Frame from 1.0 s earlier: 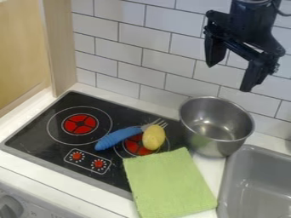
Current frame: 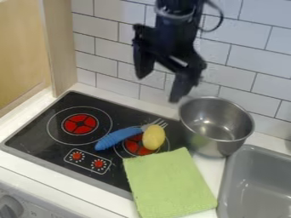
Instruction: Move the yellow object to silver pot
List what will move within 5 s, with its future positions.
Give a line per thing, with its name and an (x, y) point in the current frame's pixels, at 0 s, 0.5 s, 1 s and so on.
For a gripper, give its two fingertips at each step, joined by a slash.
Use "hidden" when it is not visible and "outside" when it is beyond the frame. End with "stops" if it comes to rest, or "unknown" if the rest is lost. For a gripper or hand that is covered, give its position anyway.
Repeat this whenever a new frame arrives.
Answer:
yellow toy potato: (154, 137) (154, 137) (154, 137) (152, 137) (145, 135) (143, 135) (134, 127) (135, 104) (178, 77) (204, 94) (210, 113)
black robot gripper: (140, 78)/(173, 102) (129, 100)/(162, 122) (126, 119)/(157, 138) (127, 126)/(160, 144) (126, 132)/(160, 151) (130, 135)/(153, 147) (121, 127)/(144, 140) (122, 105)/(146, 117) (164, 76)/(189, 91) (191, 93)/(214, 108) (196, 111)/(219, 126)

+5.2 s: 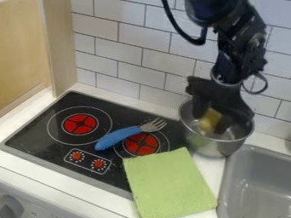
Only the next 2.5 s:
yellow toy potato: (210, 121) (210, 126) (210, 133) (213, 135) (215, 137) (217, 138)
black robot gripper: (196, 118)/(219, 133) (197, 125)/(219, 139) (193, 130)/(224, 147) (190, 117)/(221, 135) (186, 103)/(218, 123) (183, 92)/(216, 113)

